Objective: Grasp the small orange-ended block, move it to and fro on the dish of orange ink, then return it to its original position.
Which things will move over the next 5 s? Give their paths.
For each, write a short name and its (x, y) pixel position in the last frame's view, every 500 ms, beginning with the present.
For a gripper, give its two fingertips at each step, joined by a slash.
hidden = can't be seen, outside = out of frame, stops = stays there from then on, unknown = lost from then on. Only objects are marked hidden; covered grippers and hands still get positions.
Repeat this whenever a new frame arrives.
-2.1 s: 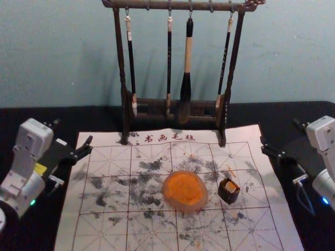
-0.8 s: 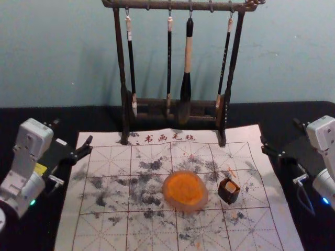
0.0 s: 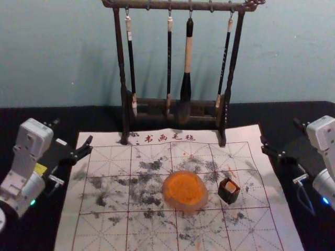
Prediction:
robot's right gripper: (264, 136)/(294, 120) (261, 133)/(292, 114) (235, 174)/(260, 147) (226, 197)/(247, 169) (221, 198)/(242, 172) (219, 197)/(240, 171) (220, 196)/(241, 171) (221, 193)/(238, 173) (227, 187)/(234, 179) (230, 185)/(233, 182) (230, 182)/(233, 179)

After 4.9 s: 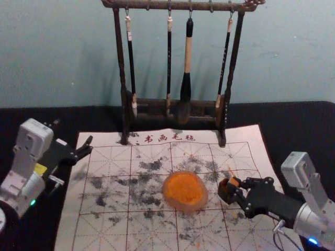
small orange-ended block: (230, 188) (230, 176) (221, 159) (199, 166) (193, 170) (186, 174) (183, 177) (191, 177) (193, 185) (187, 190) (185, 188)
robot's right gripper: (230, 183)/(233, 180) (233, 173)/(235, 170) (219, 152)/(222, 150) (195, 164)/(197, 161) (183, 178)/(185, 175) (178, 178)/(180, 174) (182, 172)/(183, 169) (190, 171)/(192, 168) (193, 182)/(195, 179) (186, 189)/(187, 186) (179, 183)/(181, 179)

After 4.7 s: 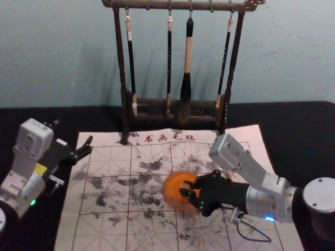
small orange-ended block: (184, 191) (187, 187) (189, 182) (192, 178) (189, 184) (181, 190) (175, 189) (176, 179) (183, 171) (191, 175) (186, 186)
dish of orange ink: (185, 191) (186, 188) (188, 185) (189, 181) (188, 184) (185, 189) (182, 193) stops
robot's right gripper: (182, 188)/(184, 185) (179, 178)/(181, 175) (187, 168)/(188, 165) (191, 175)/(193, 172) (189, 181)/(191, 178) (179, 189)/(181, 186) (171, 188)/(173, 185) (173, 176)/(175, 173) (182, 166)/(184, 163) (190, 170)/(192, 167) (187, 184)/(188, 181)

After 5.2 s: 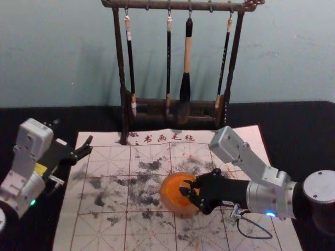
small orange-ended block: (184, 190) (182, 182) (189, 177) (201, 173) (212, 168) (222, 166) (226, 172) (230, 177) (230, 182) (229, 186) (228, 187)
robot's right gripper: (183, 187)/(184, 184) (180, 179)/(182, 176) (188, 174)/(190, 171) (185, 182)/(187, 179) (194, 167)/(196, 164) (225, 160)/(227, 157) (236, 169)/(238, 166) (233, 174)/(235, 171) (229, 177)/(232, 174) (227, 183)/(229, 180) (227, 183)/(229, 180)

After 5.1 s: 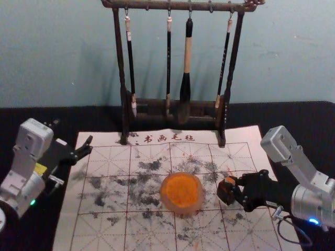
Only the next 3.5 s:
robot's right gripper: (227, 183)/(229, 180) (222, 187)/(232, 174) (218, 194)/(236, 169) (219, 172)/(241, 148) (243, 146)/(273, 125) (253, 160)/(283, 144) stops

